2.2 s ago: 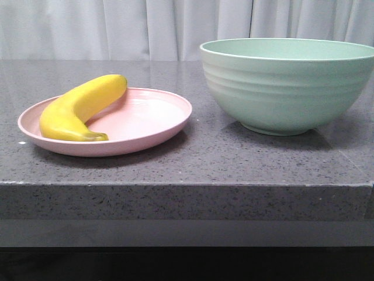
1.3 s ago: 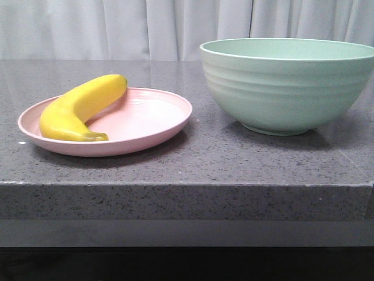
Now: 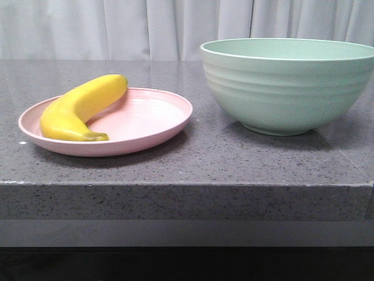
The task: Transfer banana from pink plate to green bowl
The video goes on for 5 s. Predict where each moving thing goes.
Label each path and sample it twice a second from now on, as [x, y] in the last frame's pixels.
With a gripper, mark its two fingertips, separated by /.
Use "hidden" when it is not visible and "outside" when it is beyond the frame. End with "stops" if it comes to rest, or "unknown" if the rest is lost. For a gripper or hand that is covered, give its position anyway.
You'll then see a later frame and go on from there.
yellow banana: [81, 106] [81, 106] [81, 106] [81, 106] [81, 106] [81, 106] [78, 106] [85, 103] [117, 23] [163, 4] [209, 3]
robot's left gripper: outside outside outside outside [22, 77]/[60, 77] [40, 118]/[76, 119] [43, 123]/[78, 125] [58, 116]/[79, 117] [101, 30]/[121, 28] outside outside

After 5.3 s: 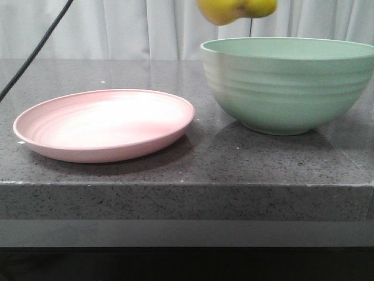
yellow banana: [236, 2] [245, 17] [254, 31] [264, 46] [257, 55] [258, 62] [259, 64] stops
robot's right gripper: outside outside outside outside/[280, 5] [258, 10]/[277, 18] outside outside outside outside outside outside

